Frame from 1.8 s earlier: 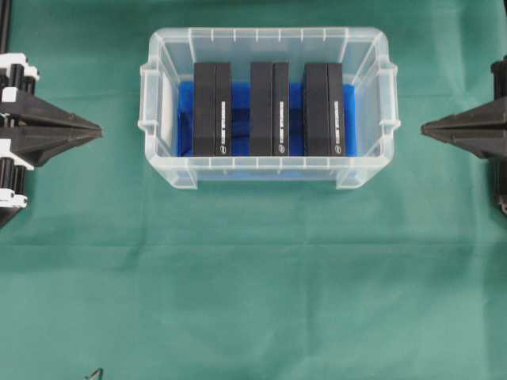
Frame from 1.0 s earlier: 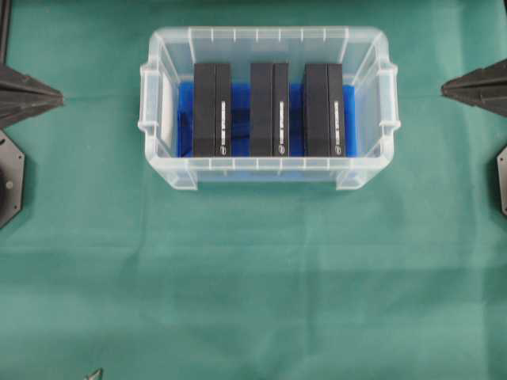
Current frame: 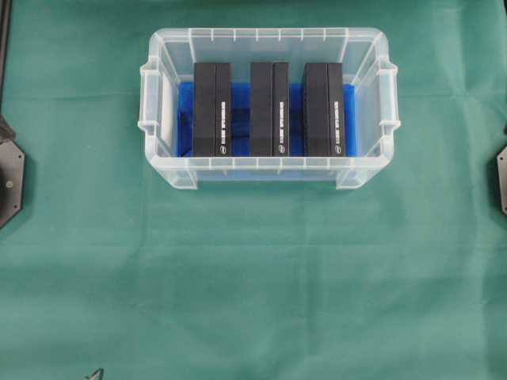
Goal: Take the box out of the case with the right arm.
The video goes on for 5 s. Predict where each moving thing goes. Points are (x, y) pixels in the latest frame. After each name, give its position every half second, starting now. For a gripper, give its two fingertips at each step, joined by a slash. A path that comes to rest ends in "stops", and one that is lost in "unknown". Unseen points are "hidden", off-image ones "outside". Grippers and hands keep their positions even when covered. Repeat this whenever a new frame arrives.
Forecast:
robot's left gripper: (7, 145)/(7, 151) (3, 148)/(3, 153) (2, 148)/(2, 154) (2, 148)/(2, 154) (2, 148)/(2, 154) (2, 148)/(2, 154) (5, 149)/(5, 155) outside outside outside outside
robot's right gripper: outside outside outside outside outside (480, 64)/outside (482, 65)/outside (456, 69)/outside (349, 70)/(413, 72) (262, 77)/(324, 77) (239, 79)/(300, 79)

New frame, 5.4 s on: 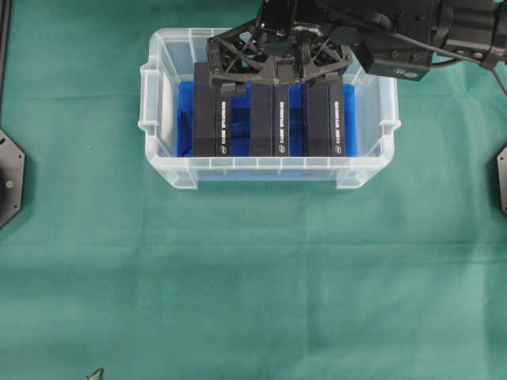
black camera box: (269, 112) (269, 112) (269, 112) (269, 112) (269, 112) (269, 112) (269, 112) (269, 112) (270, 107) (272, 98) (274, 84)
robot's right gripper: (236, 79)/(297, 79) (236, 81)/(296, 79) (239, 80)/(299, 79) (240, 82)/(299, 80) (244, 91)/(300, 89) (240, 111)/(293, 110) (240, 116)/(293, 116) (252, 117)/(290, 117) (254, 116)/(292, 117) (252, 87)/(294, 87) (251, 55)/(299, 57)

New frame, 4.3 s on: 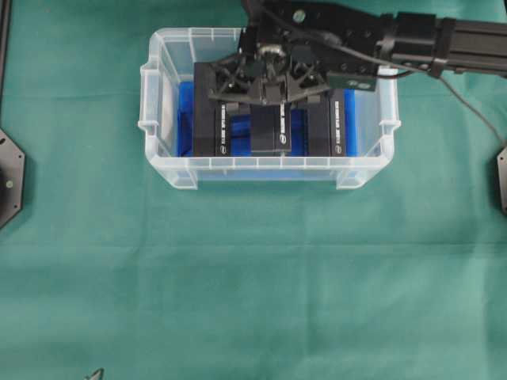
black camera box: (271, 104) (273, 90) (275, 76) (278, 70) (279, 70) (279, 71) (279, 79) (279, 121) (283, 178) (290, 226) (292, 237)
robot's right gripper: (252, 105)/(292, 105) (254, 66)/(300, 67) (249, 53)/(297, 55) (255, 57)/(303, 59) (255, 58)/(304, 59) (255, 57)/(304, 59) (254, 61)/(303, 62) (253, 108)/(303, 110) (258, 179)/(310, 180) (267, 234)/(320, 235) (268, 231)/(321, 232)

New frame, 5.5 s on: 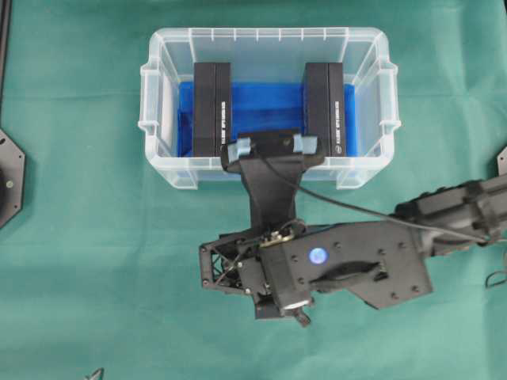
robot's right gripper: (255, 249)/(302, 250) (263, 256)/(304, 257) (259, 259)/(299, 262) (252, 258)/(307, 262) (258, 237)/(320, 241) (270, 231)/(332, 231) (368, 216)/(434, 219) (432, 209)/(497, 209) (435, 145)/(499, 144) (435, 85)/(496, 85) (434, 87)/(495, 87)

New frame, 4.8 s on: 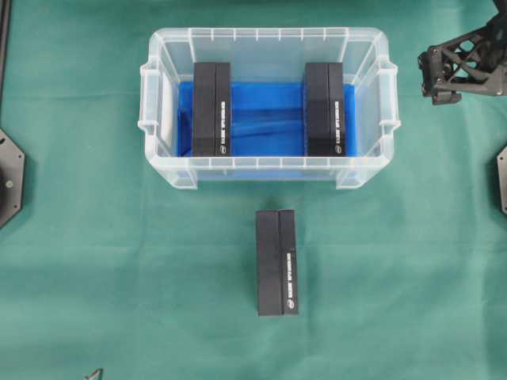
robot's right gripper: (435, 86)/(496, 86) (402, 87)/(463, 87) (279, 80)/(339, 79) (191, 90)/(250, 89) (178, 94)/(236, 93) (179, 89)/(237, 88) (179, 89)/(237, 88) (178, 89)/(236, 88) (178, 89)/(236, 88) (177, 88)/(236, 87) (179, 92)/(236, 90)

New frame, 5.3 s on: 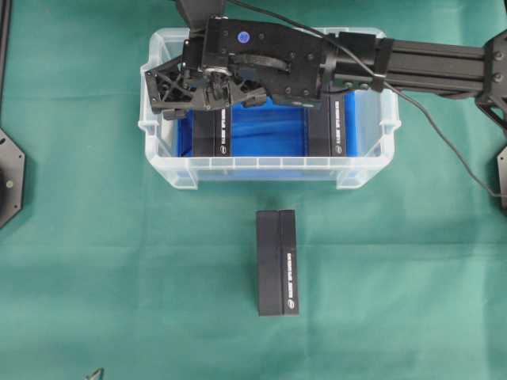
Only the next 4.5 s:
black camera box: (212, 112) (212, 112) (212, 112) (213, 112) (223, 111) (223, 96) (221, 82) (220, 80) stops
robot's right gripper: (182, 99)/(237, 96) (187, 104)/(239, 102) (187, 107)/(238, 106) (195, 111)/(234, 112) (201, 110)/(240, 111) (201, 84)/(245, 86) (194, 54)/(244, 59) (191, 52)/(243, 56) stops

